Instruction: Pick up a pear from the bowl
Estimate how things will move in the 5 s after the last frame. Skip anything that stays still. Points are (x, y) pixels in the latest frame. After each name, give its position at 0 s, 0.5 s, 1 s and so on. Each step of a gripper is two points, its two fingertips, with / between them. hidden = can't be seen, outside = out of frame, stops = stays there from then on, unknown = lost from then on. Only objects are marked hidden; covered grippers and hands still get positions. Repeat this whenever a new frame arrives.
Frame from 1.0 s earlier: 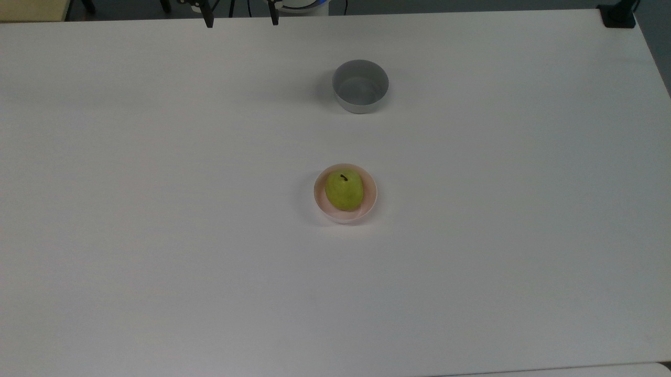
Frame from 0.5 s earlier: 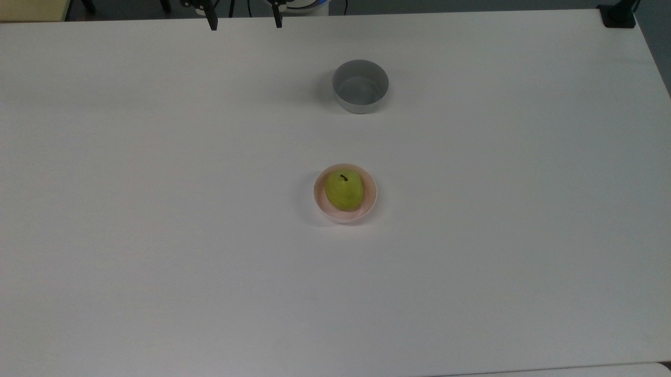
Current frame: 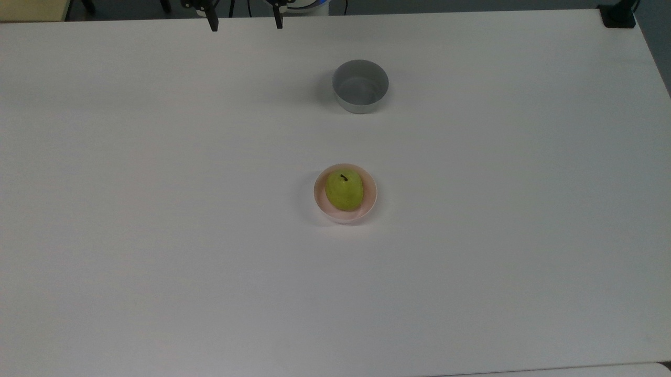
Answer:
green pear: (345, 190) (345, 190) (345, 190) (345, 190) (345, 190) (345, 190) (345, 190) (345, 190) (343, 183) (331, 152) (306, 96)
black two-finger gripper: (215, 30)/(280, 27) (218, 37)/(283, 28) (248, 76)/(308, 63) (277, 124)/(334, 111) (301, 166)/(354, 153) (319, 182)/(365, 171) (331, 190)/(362, 182) (335, 193)/(361, 185) (334, 186)/(360, 178) (320, 154)/(349, 148) (290, 95)/(322, 91)

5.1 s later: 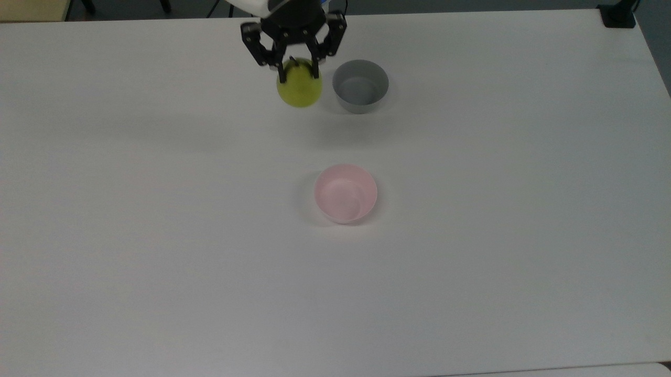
green pear: (300, 83) (261, 60) (215, 66) (185, 101) (176, 157) (176, 189) (178, 198) stops
black two-finger gripper: (283, 82)/(316, 78) (242, 59)/(275, 55) (193, 65)/(228, 61) (163, 101)/(196, 97) (154, 157)/(186, 154) (155, 189)/(186, 187) (156, 198)/(186, 195) (150, 197)/(189, 194) (133, 171)/(192, 166) (151, 81)/(214, 78) (186, 24)/(252, 22)

